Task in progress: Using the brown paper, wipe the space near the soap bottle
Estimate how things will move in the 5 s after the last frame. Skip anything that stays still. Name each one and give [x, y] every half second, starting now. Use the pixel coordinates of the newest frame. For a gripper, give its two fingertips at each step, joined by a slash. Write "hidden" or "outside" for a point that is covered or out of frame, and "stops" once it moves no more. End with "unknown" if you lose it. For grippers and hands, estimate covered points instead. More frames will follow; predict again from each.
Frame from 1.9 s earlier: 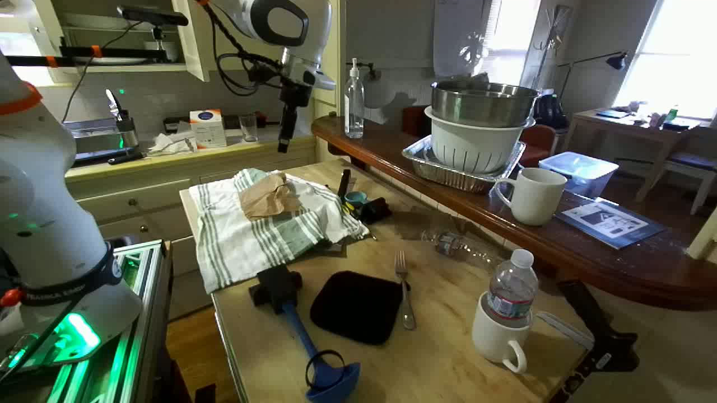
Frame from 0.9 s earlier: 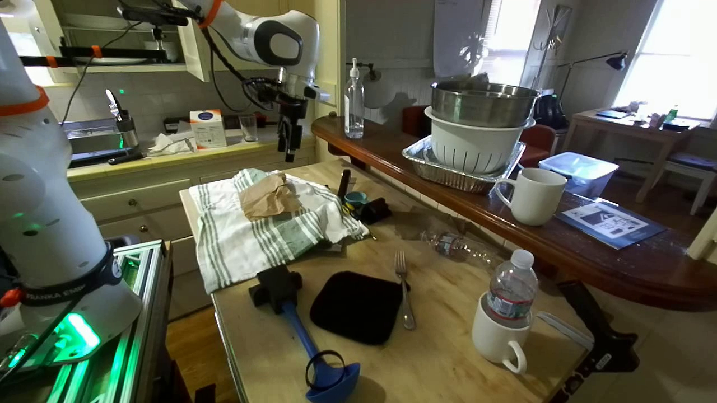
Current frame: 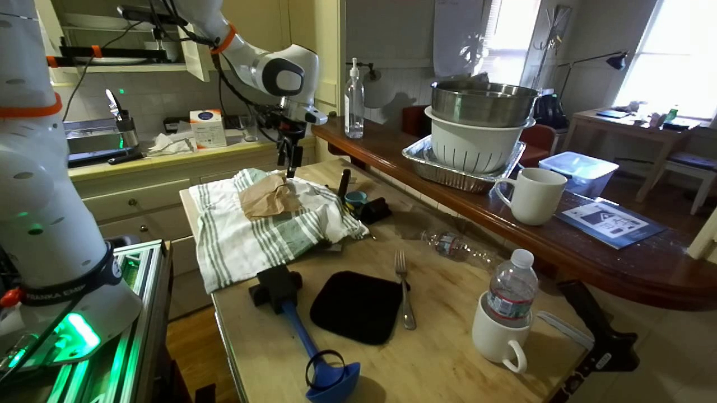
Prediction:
brown paper: [269, 196] [269, 196] [266, 197] [265, 197] [264, 197] [260, 199] [259, 198] [257, 189] [274, 173] [294, 156] [313, 142]
gripper: [290, 177]/[281, 166] [290, 187]/[281, 175] [293, 196]/[284, 184] [291, 193]/[284, 184] [282, 192]/[274, 179] [274, 194]/[268, 183] [270, 192]/[268, 189] [271, 179]/[270, 178] [282, 154]/[282, 154] [300, 134]/[299, 134] [324, 129]/[324, 129]

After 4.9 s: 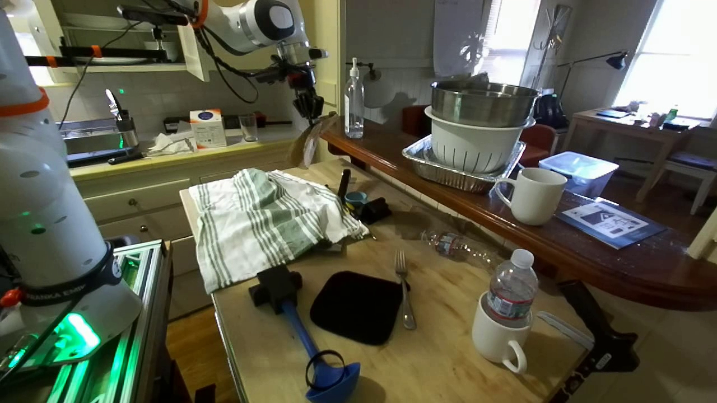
brown paper: [310, 142] [331, 144] [351, 147] [370, 149] [372, 147] [373, 142] [370, 141] [374, 145] [384, 147] [380, 142] [372, 139]
gripper: [317, 131]/[316, 131] [361, 116]/[361, 116] [370, 127]/[370, 127] [370, 145]/[370, 145] [372, 144]/[371, 144] [382, 141]/[381, 141] [375, 141]/[375, 141] [380, 149]/[379, 149] [394, 150]/[393, 150] [389, 141]/[388, 141] [374, 139]/[374, 139]

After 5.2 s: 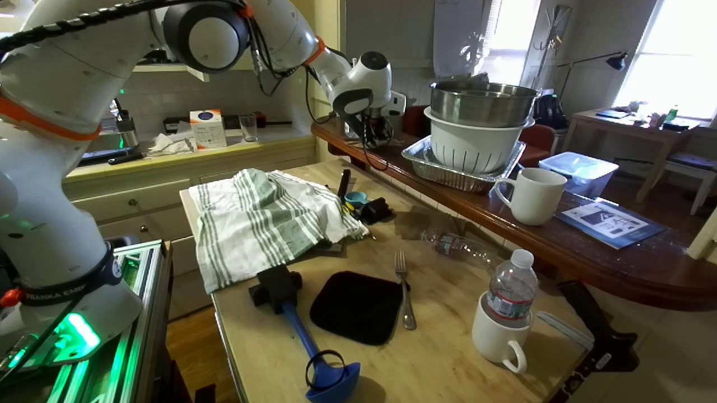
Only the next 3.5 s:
gripper: [376, 141]/[376, 141] [381, 145]/[381, 145] [388, 148]/[388, 148] [392, 147]/[392, 147] [397, 145]/[396, 144] [400, 138]/[392, 132] [395, 109]/[383, 103] [344, 90]/[332, 85]

